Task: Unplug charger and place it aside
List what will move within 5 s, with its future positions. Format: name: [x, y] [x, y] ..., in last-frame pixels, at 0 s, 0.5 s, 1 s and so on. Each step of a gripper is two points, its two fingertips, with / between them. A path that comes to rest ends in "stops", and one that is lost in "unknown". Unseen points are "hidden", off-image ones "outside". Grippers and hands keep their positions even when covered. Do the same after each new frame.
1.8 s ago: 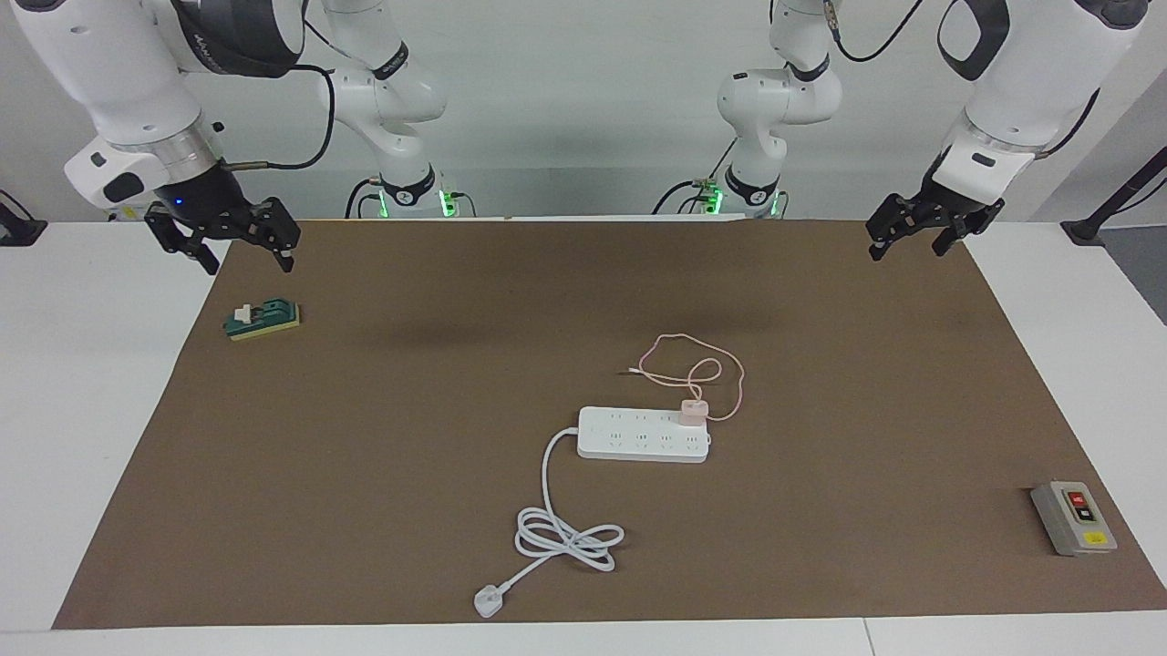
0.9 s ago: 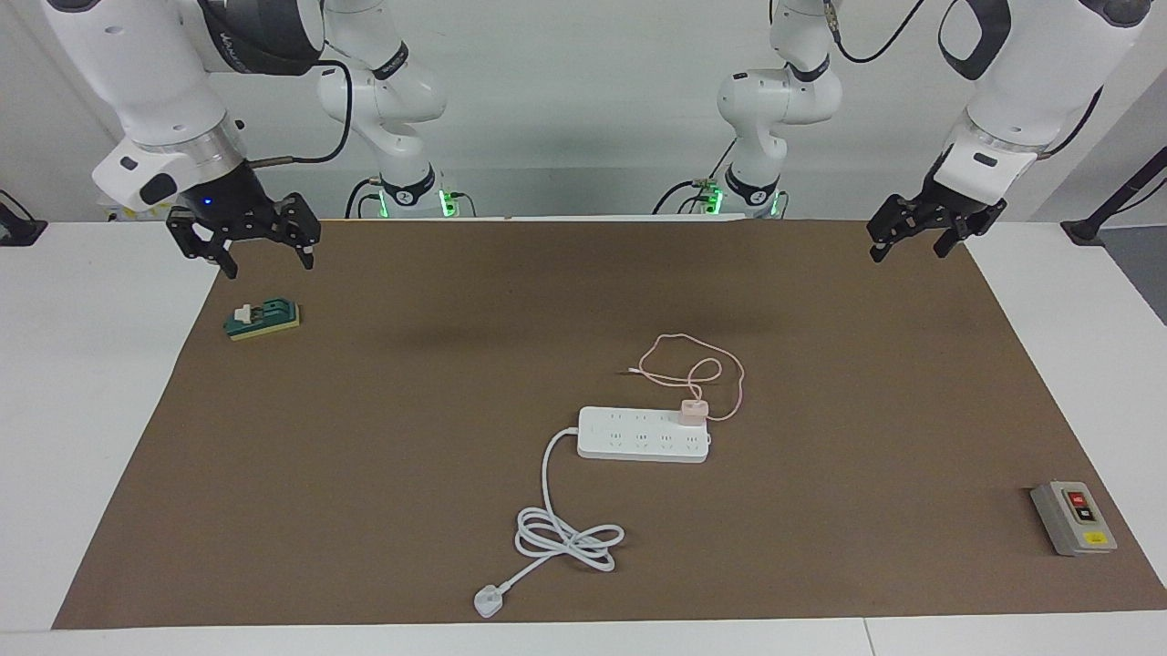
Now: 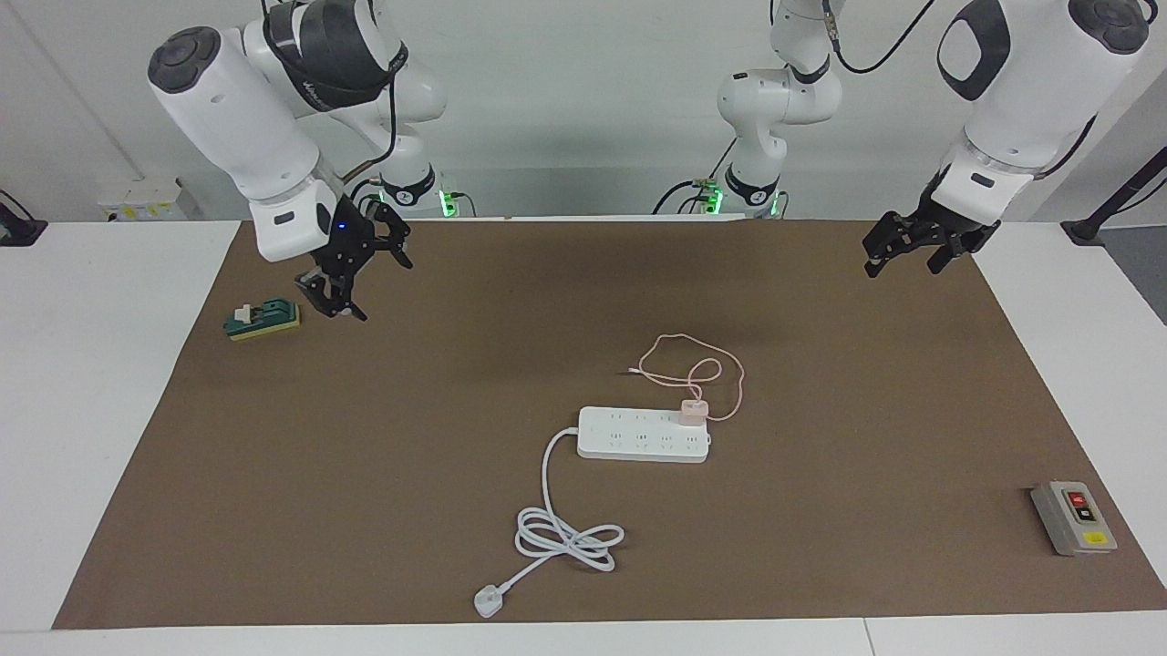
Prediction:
robot's left gripper: [875, 271]/[933, 267] [854, 282]/[908, 282] [820, 322]/[874, 322] [811, 332]/[865, 325] [822, 347]/[876, 339] [827, 363]/[879, 346] [828, 366]/[877, 344] [817, 374]/[839, 333] [802, 378]/[804, 329] [758, 397]/[754, 346] [725, 427]/[718, 377]
robot's right gripper: [364, 315]/[406, 268] [417, 327]/[438, 275] [484, 365]/[495, 316] [555, 402]/[561, 356] [577, 429]/[582, 385] [589, 437]/[594, 394] [582, 446]/[588, 402] [583, 452]/[587, 408] [588, 453]/[590, 409] [600, 452]/[602, 408] [600, 454]/[602, 412]

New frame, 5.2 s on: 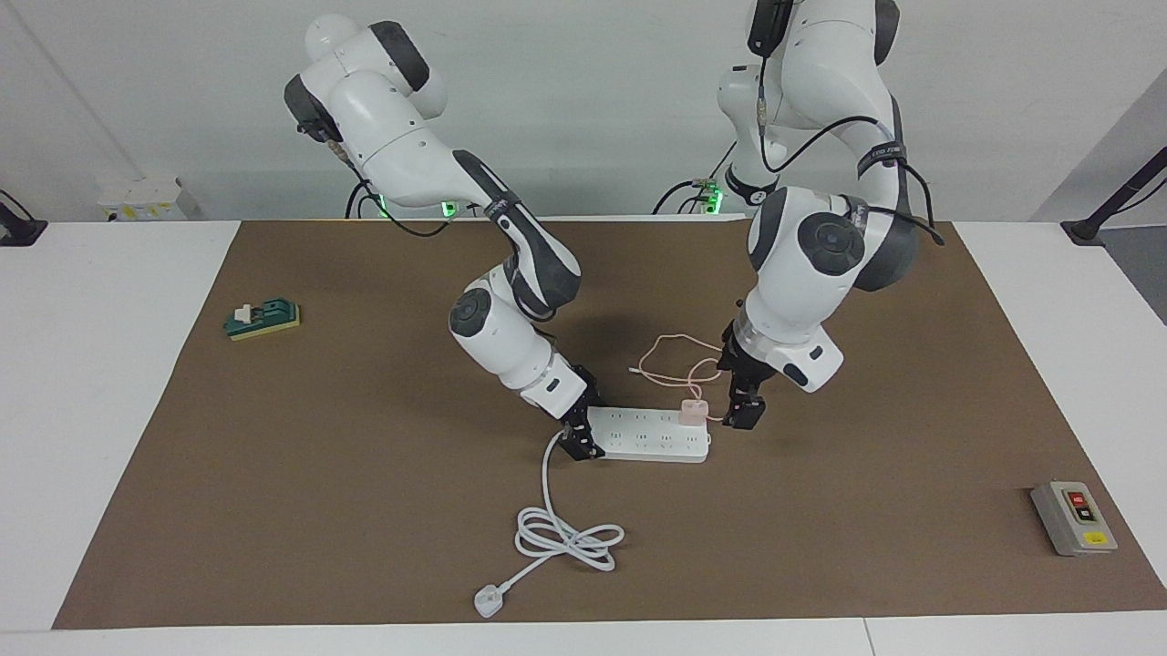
pink charger with cable: [693, 412] [693, 412] [693, 412] [693, 412] [693, 412] [693, 412] [704, 397] [735, 359] [807, 348] [878, 355] [918, 366]
robot's left gripper: [721, 433]/[714, 383] [701, 433]/[693, 384] [700, 437]/[693, 390] [698, 436]/[692, 392] [695, 427]/[691, 398] [694, 423]/[692, 407] [695, 420]/[693, 404] [722, 360]/[721, 343] [807, 353]/[812, 338] [875, 354]/[890, 345] [918, 362]/[938, 360]
robot's right gripper: [600, 454]/[602, 412] [600, 454]/[602, 412] [600, 454]/[602, 412] [600, 454]/[602, 412] [600, 454]/[602, 412] [600, 454]/[602, 412] [600, 454]/[602, 412] [600, 454]/[602, 412] [605, 453]/[609, 408] [602, 428]/[604, 379] [489, 395]/[504, 342]

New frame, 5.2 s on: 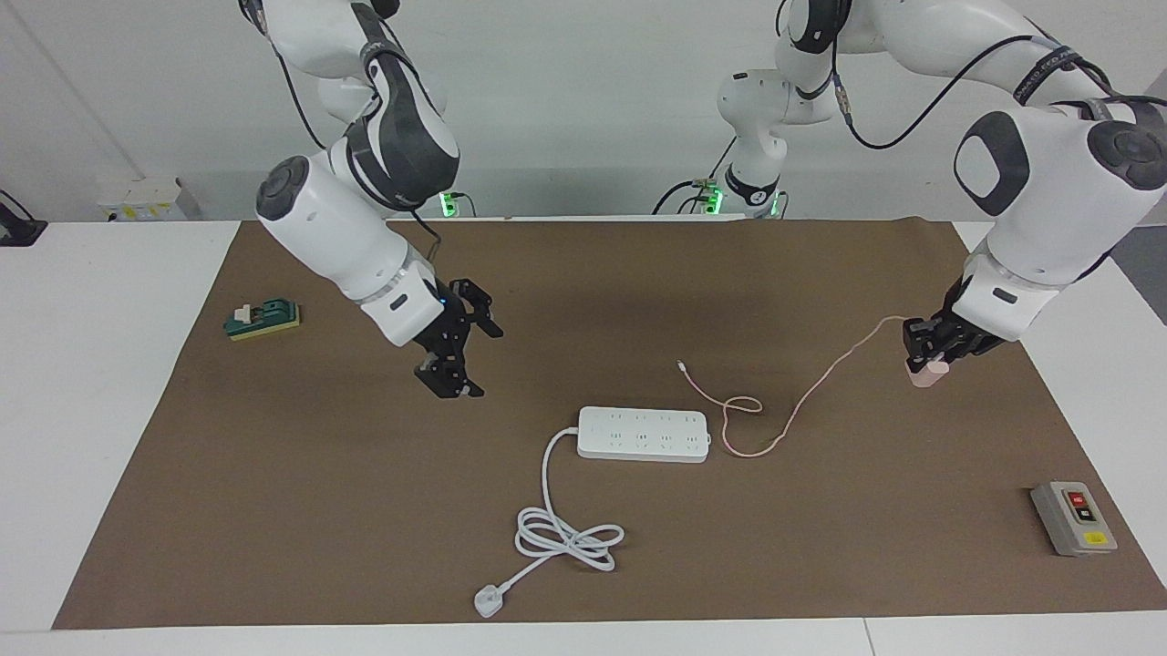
pink charger with cable: [928, 370] [904, 369] [881, 368] [828, 349] [812, 355] [810, 354] [783, 370] stops
robot's left gripper: [911, 381]/[931, 380] [889, 424]/[907, 424] [873, 368]/[891, 368] [822, 347]/[837, 347] [815, 341]/[853, 342] [853, 318]/[899, 322] [888, 308]/[937, 314] [934, 287]/[988, 285] [943, 250]/[995, 238] [938, 224]/[992, 215] [940, 208]/[995, 200]
robot's right gripper: [452, 392]/[477, 338] [327, 344]/[373, 296] [259, 273]/[321, 250] [228, 265]/[292, 258] [244, 262]/[312, 261] [245, 267]/[313, 266] [223, 266]/[288, 267] stops

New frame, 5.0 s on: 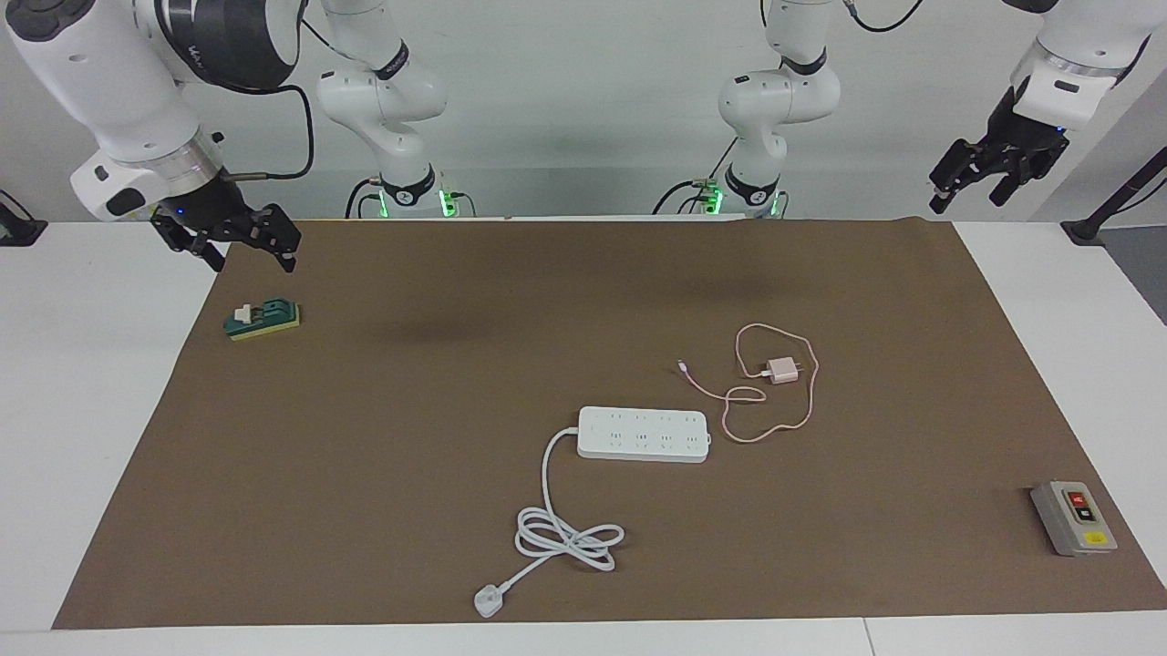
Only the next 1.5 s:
robot's left gripper: [941, 208]/[996, 200] [921, 231]/[978, 225] [905, 240]/[964, 235] [891, 243]/[952, 242]

